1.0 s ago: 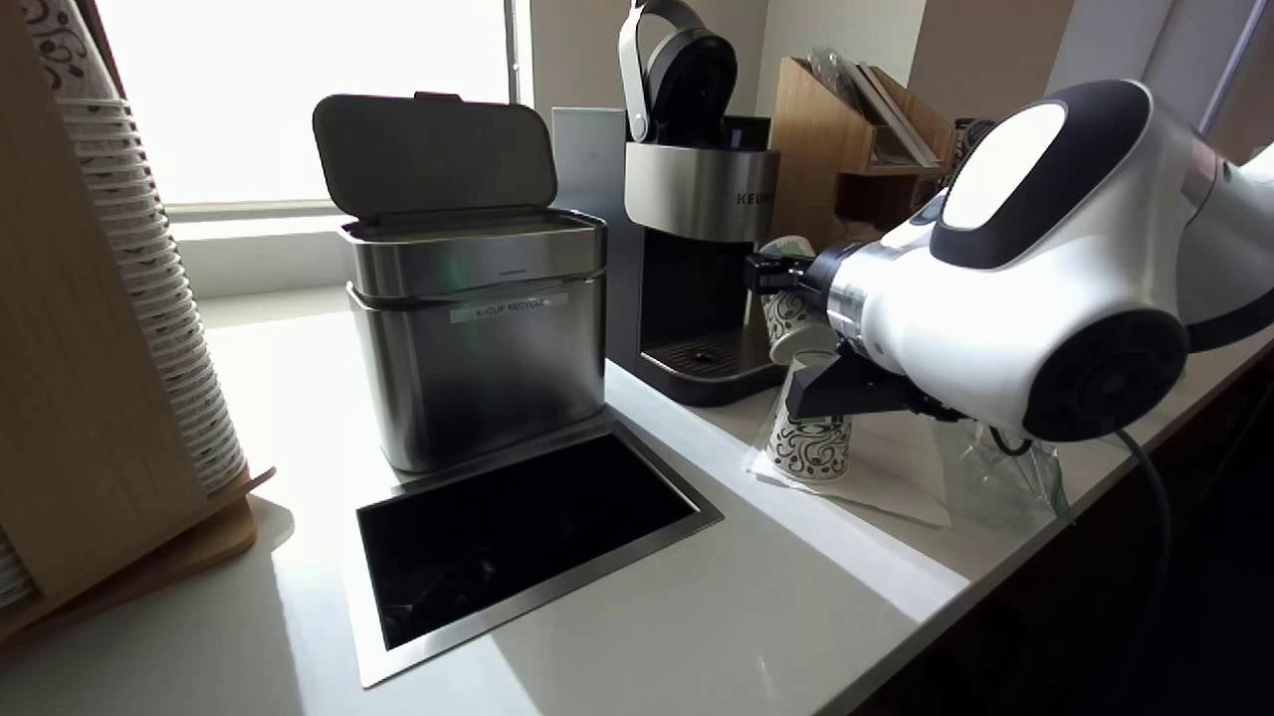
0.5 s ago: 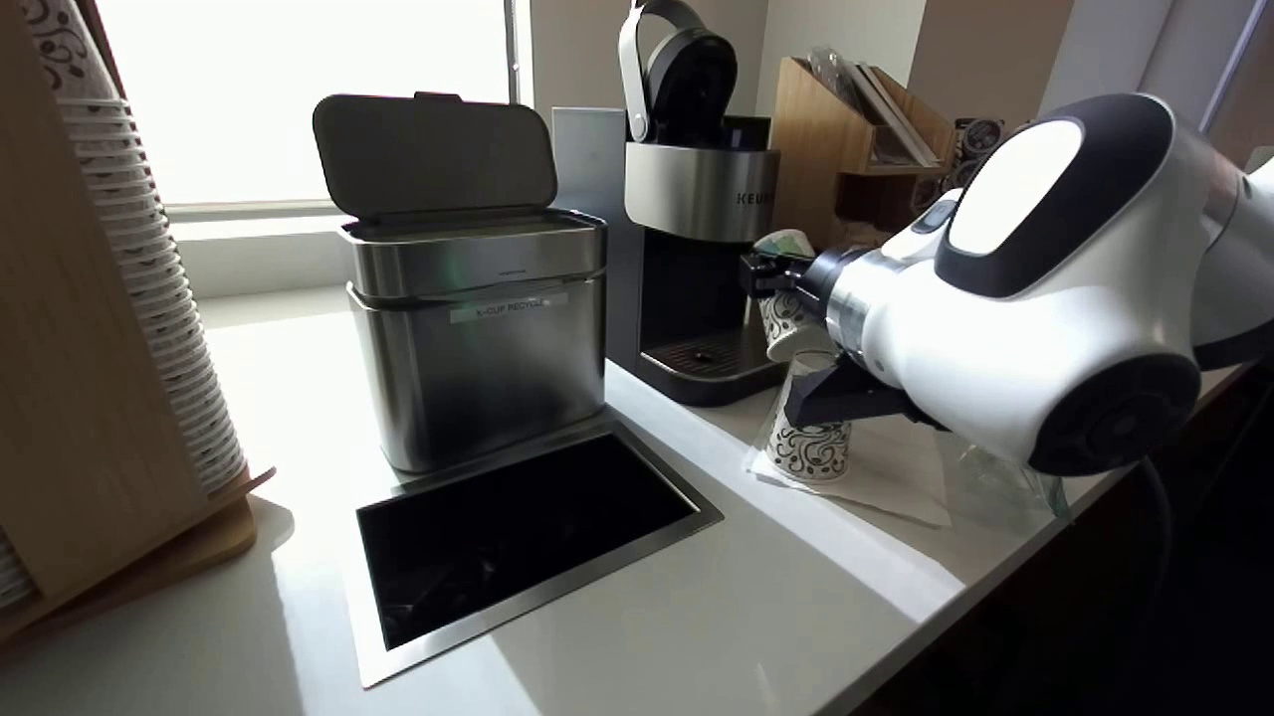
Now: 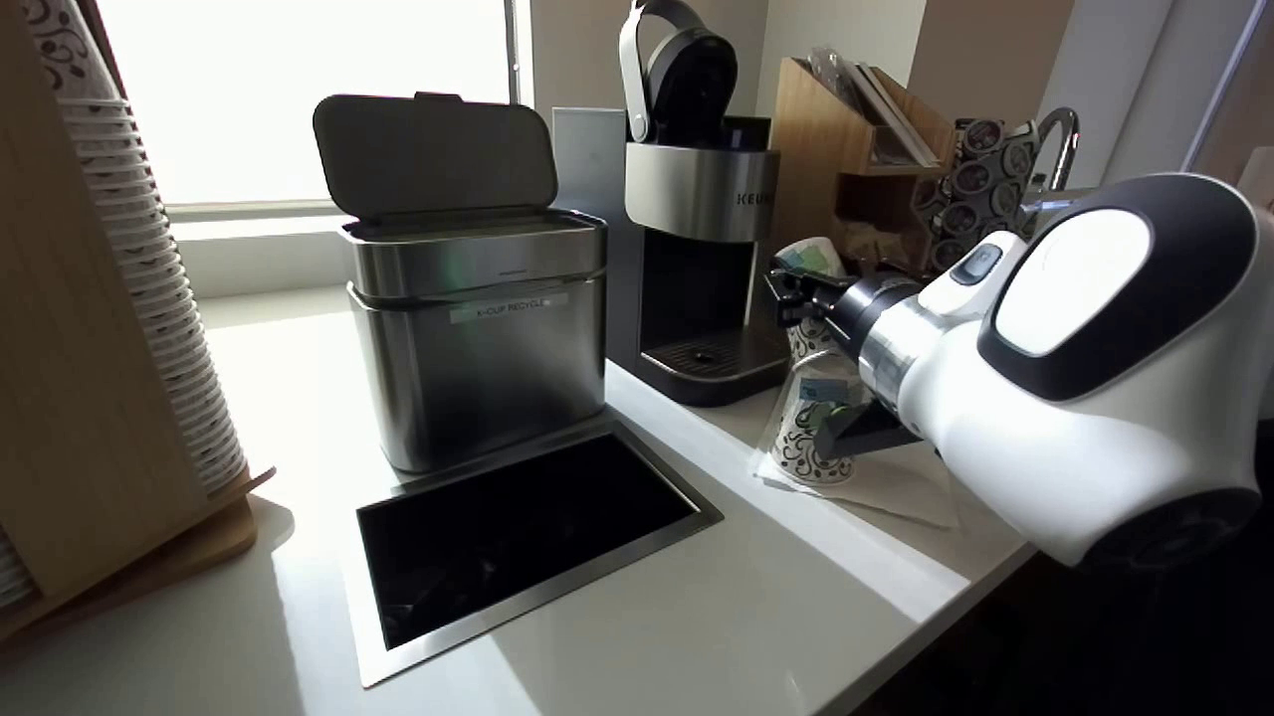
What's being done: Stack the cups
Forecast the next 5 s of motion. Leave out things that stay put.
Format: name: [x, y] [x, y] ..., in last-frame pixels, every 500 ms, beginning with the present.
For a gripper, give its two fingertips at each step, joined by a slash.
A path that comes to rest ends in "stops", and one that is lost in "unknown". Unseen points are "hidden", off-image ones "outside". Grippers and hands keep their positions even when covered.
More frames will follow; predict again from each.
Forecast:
patterned paper cup: [814, 302] [825, 308] [836, 314] [834, 321] [832, 327] [831, 331] [832, 325] [833, 322] [830, 329] [832, 359] [832, 409]
gripper: [829, 257]/[774, 265] [847, 264]/[791, 274] [846, 266]/[789, 278] [837, 271]/[780, 283] [839, 274]/[781, 288] [837, 281]/[779, 295] [838, 279]/[779, 292] [847, 275]/[787, 289] [848, 280]/[786, 294] [858, 270]/[766, 287] [856, 257]/[761, 271]

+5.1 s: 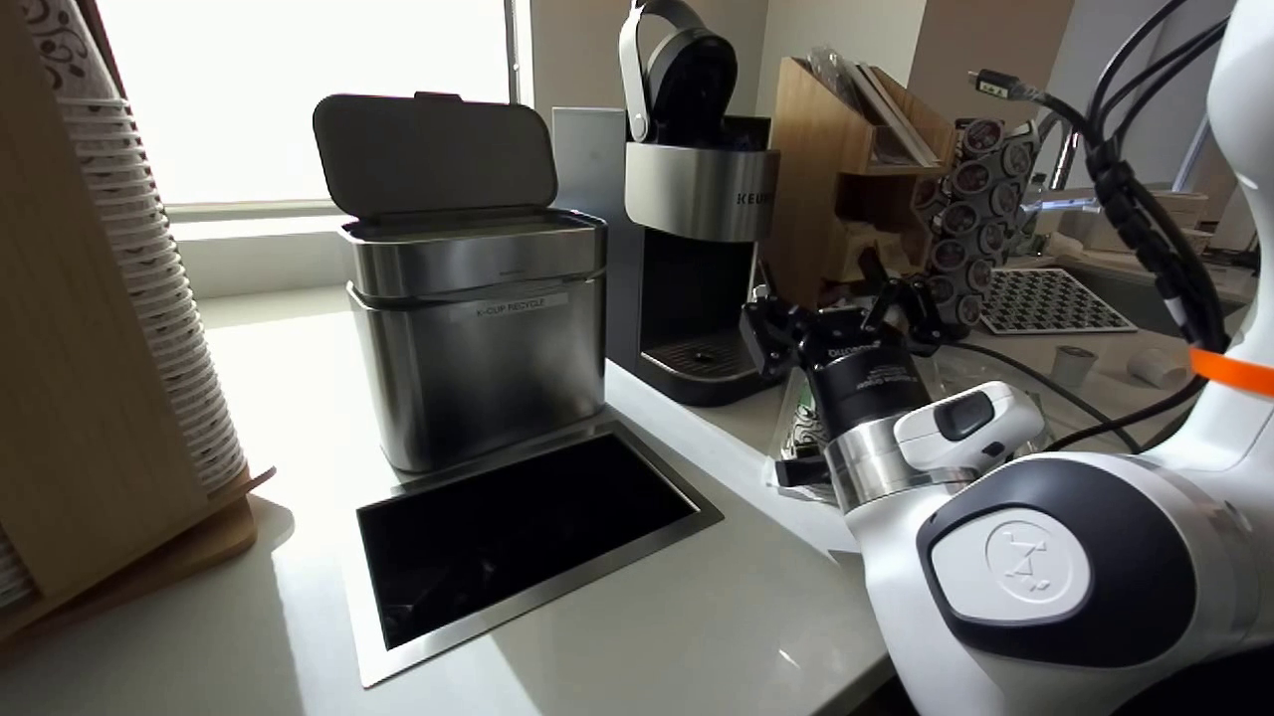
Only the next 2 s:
gripper: [860, 254]/[764, 267] [893, 225]/[794, 230] [892, 210]/[798, 208] [887, 206]/[799, 194] [920, 211]/[834, 184]

